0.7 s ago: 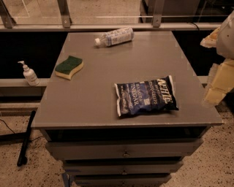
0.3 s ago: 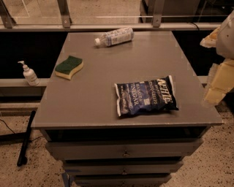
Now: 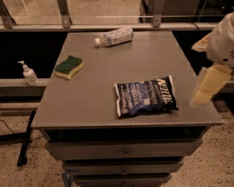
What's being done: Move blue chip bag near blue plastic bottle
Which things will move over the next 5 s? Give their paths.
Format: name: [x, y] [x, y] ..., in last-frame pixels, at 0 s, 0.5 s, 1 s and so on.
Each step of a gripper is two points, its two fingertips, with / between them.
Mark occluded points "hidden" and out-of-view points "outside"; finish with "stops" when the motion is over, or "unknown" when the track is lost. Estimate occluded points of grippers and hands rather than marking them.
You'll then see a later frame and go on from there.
blue chip bag: [146, 96] [146, 96] [146, 96] [146, 97] [146, 96] [149, 87] [156, 65] [166, 51] [166, 48] [164, 45] [158, 36]
robot gripper: [193, 104]/[193, 48] [160, 107]/[165, 60] [142, 109]/[149, 68] [137, 103]/[143, 76] [136, 97]/[141, 80] [139, 85]/[143, 73] [147, 61]/[151, 51] [157, 45]/[160, 37] [157, 43]/[161, 35] [155, 40]/[159, 32] [152, 31]/[155, 25]

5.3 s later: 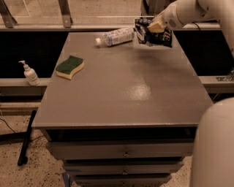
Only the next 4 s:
blue chip bag: [154, 33] [150, 35] [149, 37] [149, 38] [148, 39] [147, 42] stops
robot gripper: [148, 28]/[151, 22] [144, 30]/[147, 24] [143, 32]/[147, 26] [143, 33]/[147, 27] [143, 34]/[146, 28] [140, 41]/[148, 26] [141, 46]/[154, 19] [150, 45]/[167, 14] [162, 47]/[178, 15]

